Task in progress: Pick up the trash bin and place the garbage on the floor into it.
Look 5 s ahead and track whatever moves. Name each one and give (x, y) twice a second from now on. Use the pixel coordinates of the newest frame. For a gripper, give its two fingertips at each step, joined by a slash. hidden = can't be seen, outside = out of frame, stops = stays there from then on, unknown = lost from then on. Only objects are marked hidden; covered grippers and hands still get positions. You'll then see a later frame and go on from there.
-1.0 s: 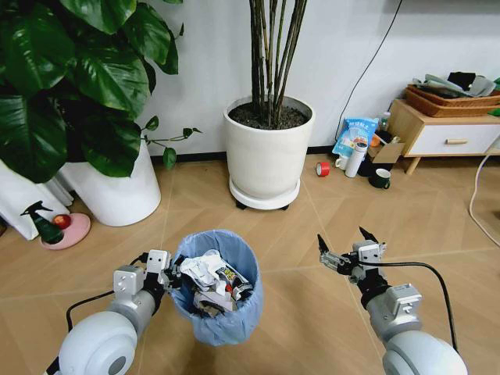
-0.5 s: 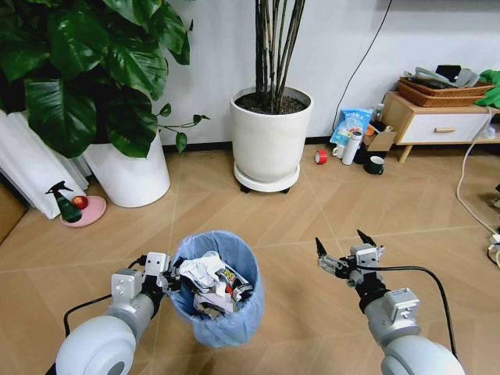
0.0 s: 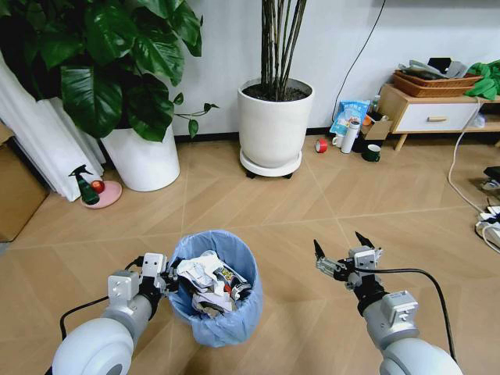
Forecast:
trash bin with blue liner: (216, 288) (216, 287) (217, 287) (217, 288) (217, 289) (218, 289) (217, 288) (201, 285) (189, 289) stops
robot's left gripper: (178, 262)/(178, 262) (179, 261)/(179, 261) (179, 262)/(179, 262) (180, 262)/(180, 262) (178, 264)/(179, 264) (179, 264)/(179, 264) (179, 265)/(179, 265) (161, 267)/(161, 267) (148, 282)/(149, 282) stops
robot's right gripper: (353, 234)/(317, 241) (354, 234)/(318, 242) (354, 234)/(318, 242) (354, 236)/(318, 244) (351, 237)/(316, 245) (351, 237)/(315, 245) (350, 236)/(315, 244) (352, 234)/(317, 242) (362, 232)/(326, 239) stops

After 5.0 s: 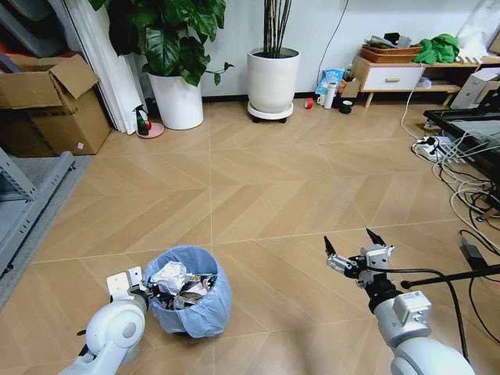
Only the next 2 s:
robot's left gripper: (151, 284)/(151, 284) (141, 289)/(156, 283) (109, 281)/(143, 267) (82, 237)/(123, 226) (84, 235)/(126, 229)
robot's right gripper: (364, 231)/(328, 238) (365, 231)/(329, 238) (367, 228)/(330, 234) (367, 227)/(330, 232) (368, 222)/(332, 227)

